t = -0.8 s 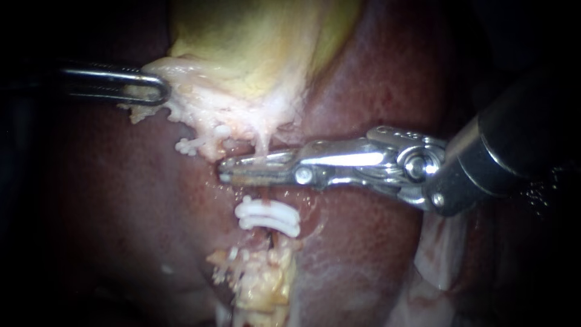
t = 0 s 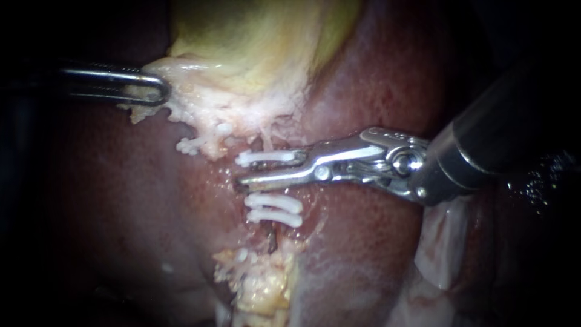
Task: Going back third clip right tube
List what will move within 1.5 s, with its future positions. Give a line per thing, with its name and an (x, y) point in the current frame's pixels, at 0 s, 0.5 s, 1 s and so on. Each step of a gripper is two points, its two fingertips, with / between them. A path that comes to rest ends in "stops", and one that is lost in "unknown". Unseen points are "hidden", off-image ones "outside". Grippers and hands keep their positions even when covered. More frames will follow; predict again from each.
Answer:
white surgical clip: (265, 158) (265, 156) (265, 157) (285, 159)
yellow-green gallbladder with pale neck: (251, 64) (251, 64) (251, 64) (263, 68)
left gripper: (170, 90)/(166, 95) (170, 91)/(166, 96) (169, 91)/(165, 96) (195, 99)/(190, 105)
right gripper: (244, 162)/(238, 183) (292, 151)/(284, 193) (340, 149)/(339, 206) (351, 147)/(351, 206)

